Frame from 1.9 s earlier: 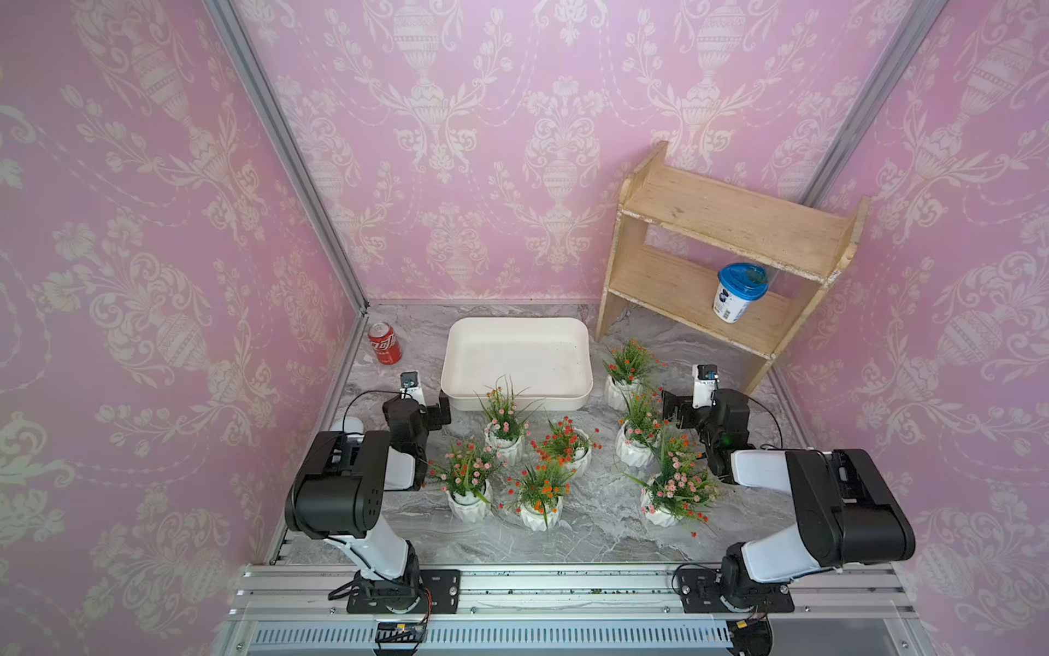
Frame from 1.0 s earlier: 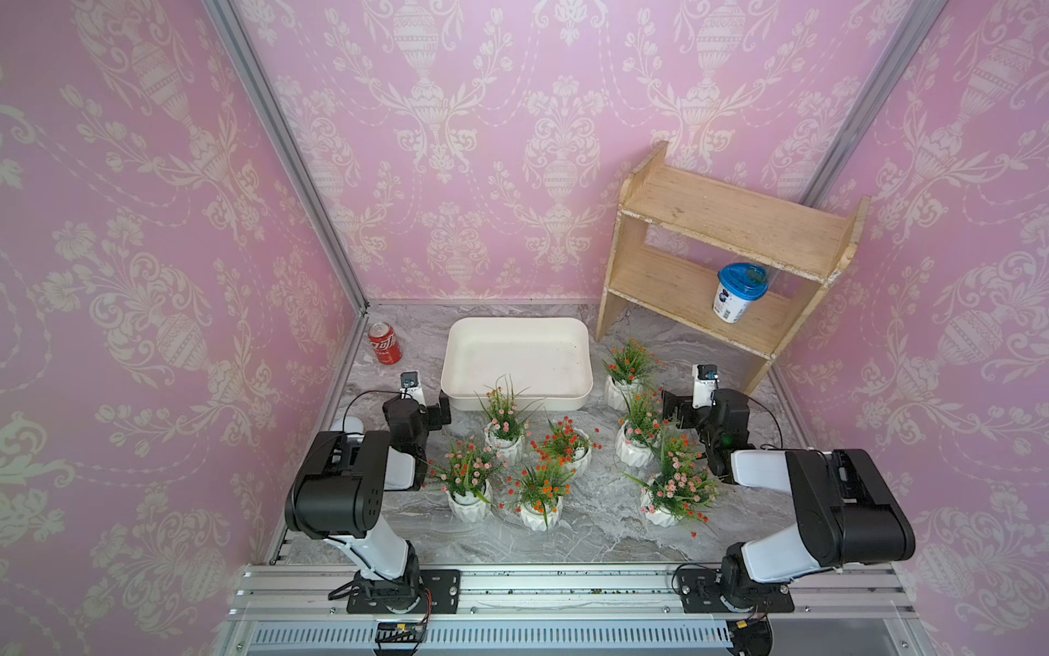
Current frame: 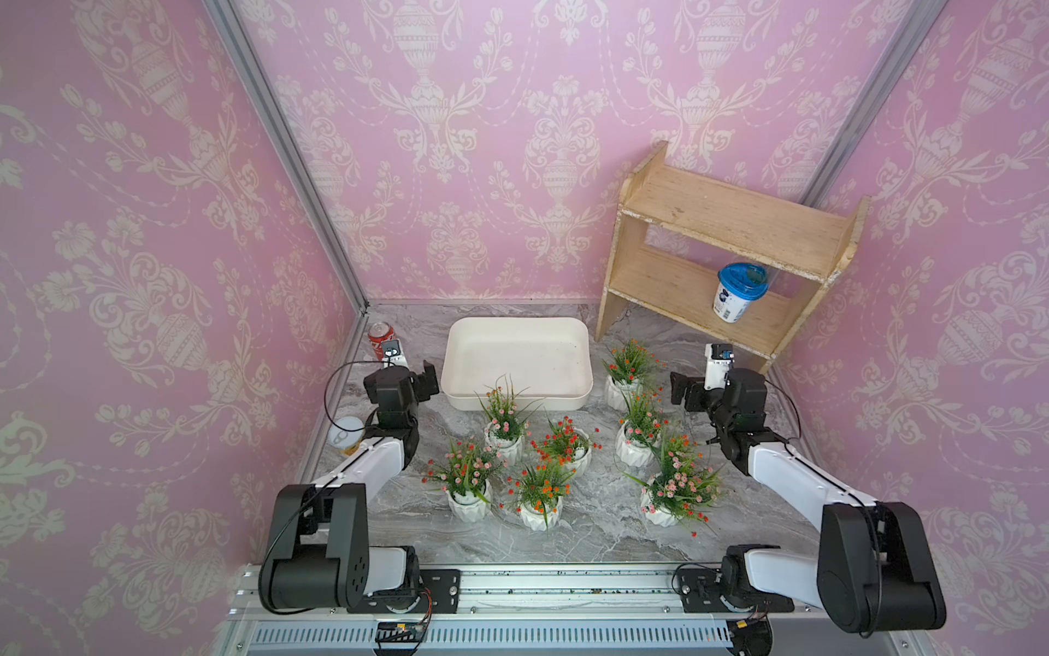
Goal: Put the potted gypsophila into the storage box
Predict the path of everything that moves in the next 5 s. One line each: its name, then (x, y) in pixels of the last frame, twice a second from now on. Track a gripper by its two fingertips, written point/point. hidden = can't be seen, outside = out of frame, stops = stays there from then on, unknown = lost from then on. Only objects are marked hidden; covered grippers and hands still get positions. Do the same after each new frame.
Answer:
robot's left gripper: (382, 372)/(424, 364) (363, 370)/(407, 350) (385, 401)/(428, 384) (374, 468)/(422, 446) (383, 511)/(430, 486) (407, 504)/(452, 482) (401, 516)/(446, 490) (390, 531)/(437, 504) (410, 531)/(450, 503) (421, 524)/(456, 499) (429, 516)/(454, 499)
robot's right gripper: (671, 374)/(711, 374) (685, 346)/(727, 356) (676, 373)/(715, 388) (669, 378)/(709, 393) (665, 379)/(704, 394) (663, 383)/(702, 398) stops

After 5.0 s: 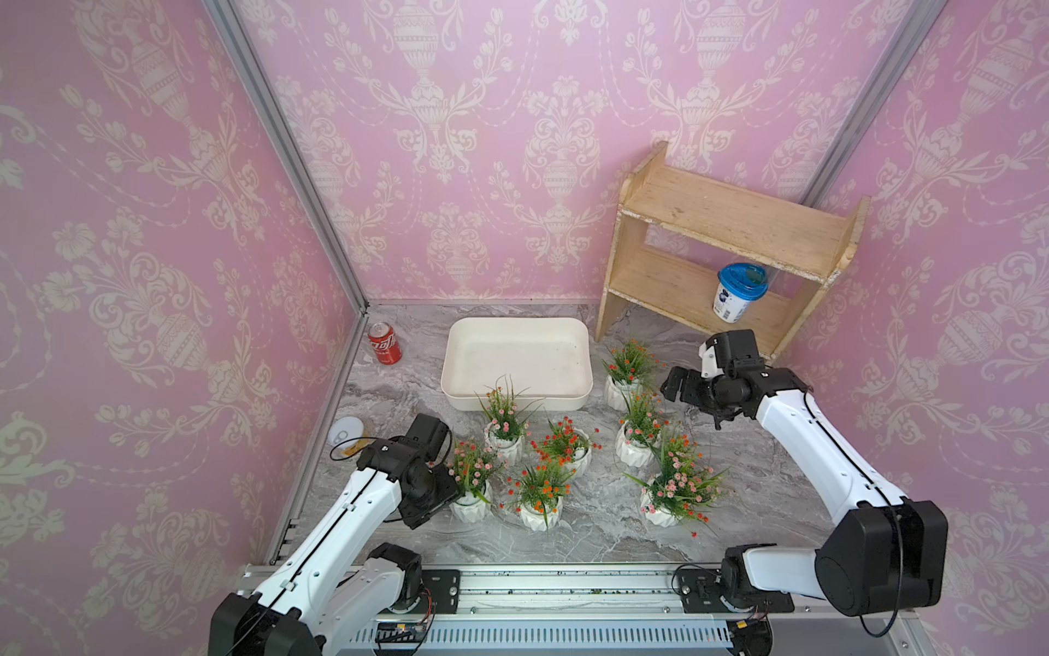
pink gypsophila in white pot: (467, 485) (467, 485) (465, 485) (458, 481) (445, 456) (473, 409) (528, 355) (572, 313) (571, 320) (571, 327) (573, 330)
robot's left gripper: (429, 516)/(454, 499) (433, 510)/(450, 499) (436, 505)/(444, 500) (434, 503)/(439, 501) (415, 473)/(420, 472) (423, 391)/(427, 390) (482, 320)/(485, 320) (544, 316)/(547, 316) (542, 323)/(546, 323) stops

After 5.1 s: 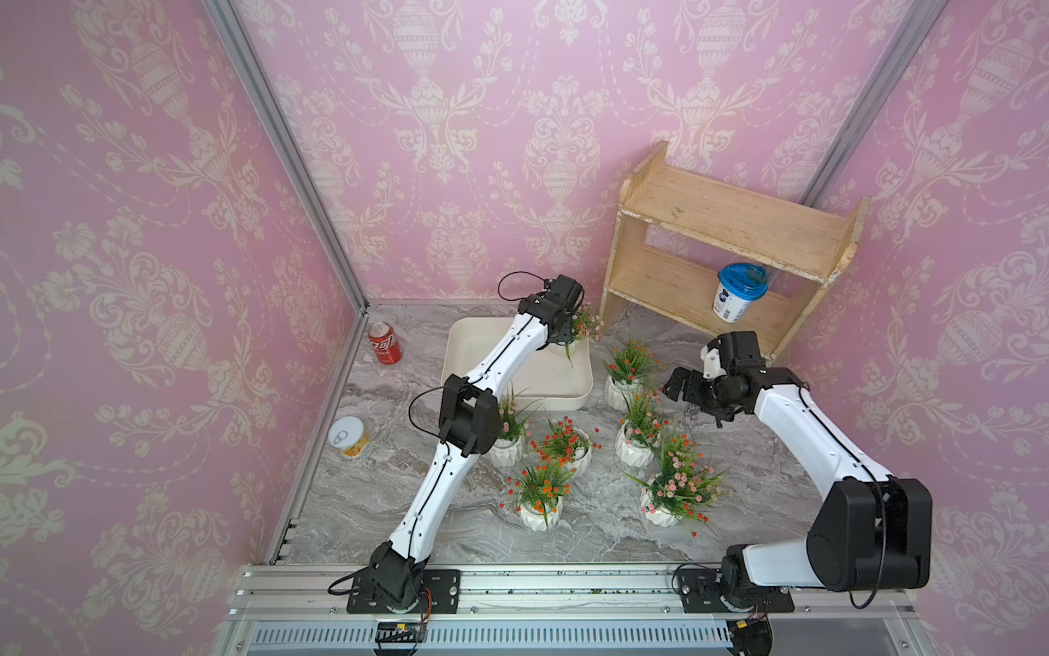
robot's left gripper: (545, 330)/(549, 330) (547, 331)/(550, 331) (547, 335)/(550, 335) (546, 334)/(554, 334) (544, 334)/(553, 334) (535, 327)/(550, 326) (488, 322)/(524, 313) (426, 384)/(470, 367) (417, 462)/(459, 444) (450, 459)/(485, 443) (462, 454)/(493, 439)
robot's right gripper: (664, 390)/(701, 404) (664, 390)/(701, 405) (665, 390)/(702, 405) (665, 390)/(702, 405) (665, 391)/(702, 406) (669, 393)/(707, 408) (682, 389)/(722, 406) (631, 372)/(673, 377) (578, 380)/(620, 379) stops

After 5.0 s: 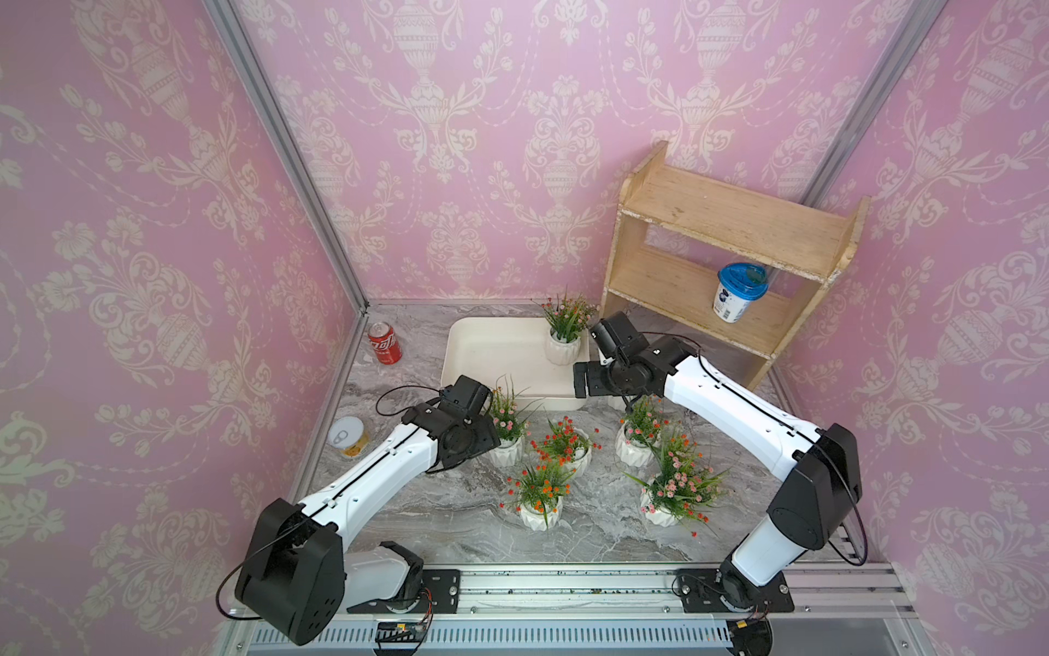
pale pink grassy gypsophila in white pot: (505, 431) (505, 431) (503, 433) (500, 438) (494, 442) (489, 417) (512, 377) (538, 352) (563, 353) (572, 366) (572, 369)
robot's left gripper: (462, 454)/(493, 439) (471, 452)/(494, 442) (478, 448)/(490, 442) (480, 446)/(485, 444) (475, 451)/(479, 449) (467, 425)/(471, 424) (490, 363)/(495, 362) (515, 351)/(519, 351) (545, 355)/(549, 355) (554, 370)/(558, 370) (554, 374)/(558, 375)
robot's right gripper: (575, 384)/(617, 382) (580, 387)/(622, 385) (582, 388)/(624, 386) (586, 385)/(628, 384) (590, 381)/(633, 381) (617, 376)/(661, 378) (645, 380)/(689, 386) (658, 382)/(701, 391) (662, 388)/(705, 398) stops

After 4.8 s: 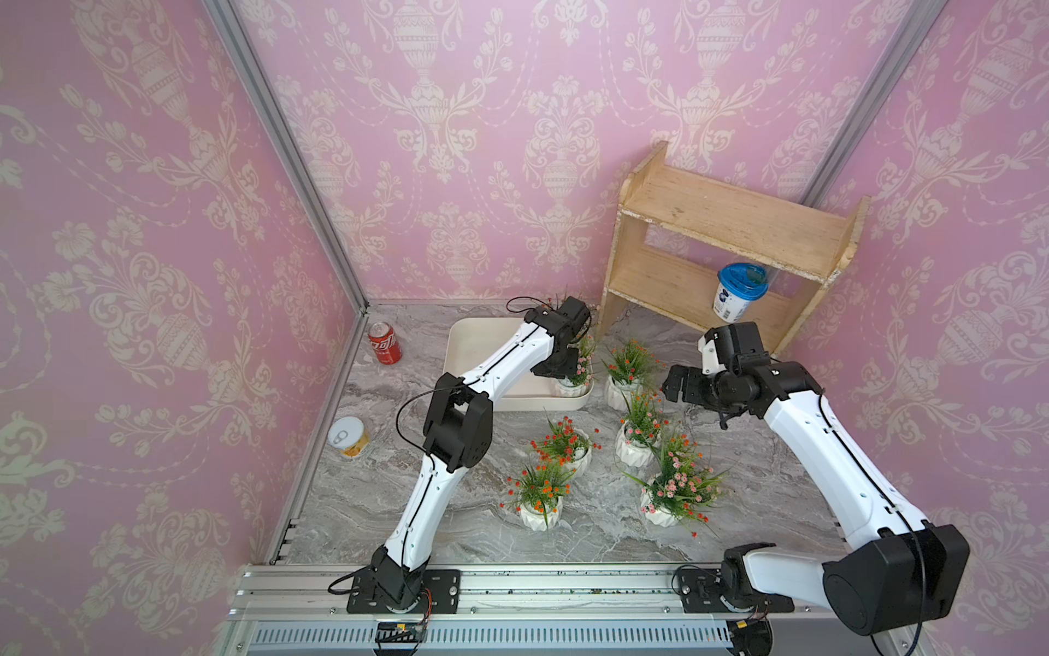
robot's left gripper: (554, 374)/(558, 374) (552, 374)/(560, 375) (547, 374)/(563, 376) (524, 363)/(552, 365) (470, 378)/(512, 376) (445, 443)/(491, 435) (431, 465)/(478, 454) stops
robot's right gripper: (664, 388)/(706, 398) (665, 389)/(708, 399) (675, 396)/(719, 410) (688, 415)/(731, 433) (688, 438)/(730, 458) (671, 416)/(709, 429) (610, 436)/(646, 434) (602, 453)/(632, 462) (584, 450)/(612, 459) (583, 451)/(603, 457) (583, 450)/(591, 453)

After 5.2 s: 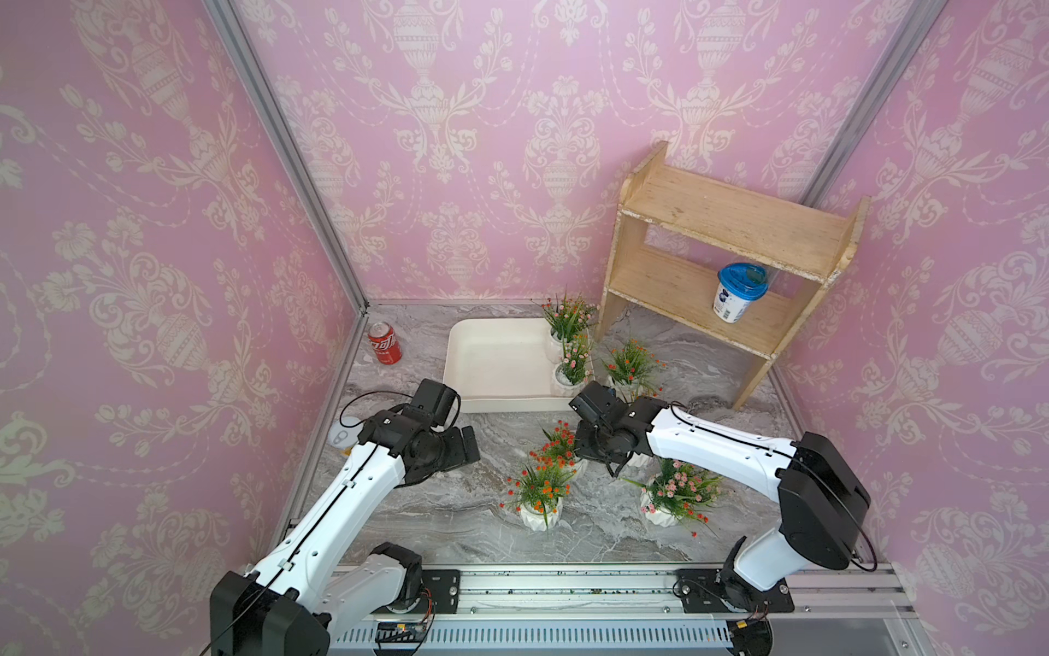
red gypsophila in white pot: (564, 453) (564, 456) (557, 440) (546, 419) (524, 382) (521, 353) (518, 346) (518, 342) stops
robot's right gripper: (583, 450)/(588, 451) (585, 451)/(588, 452) (579, 433)/(582, 433) (567, 407)/(571, 407) (546, 374)/(549, 374) (543, 349)/(546, 350) (538, 345)/(540, 346) (540, 340)/(542, 342) (542, 340)/(544, 342) (538, 334)/(545, 338) (541, 327)/(550, 332)

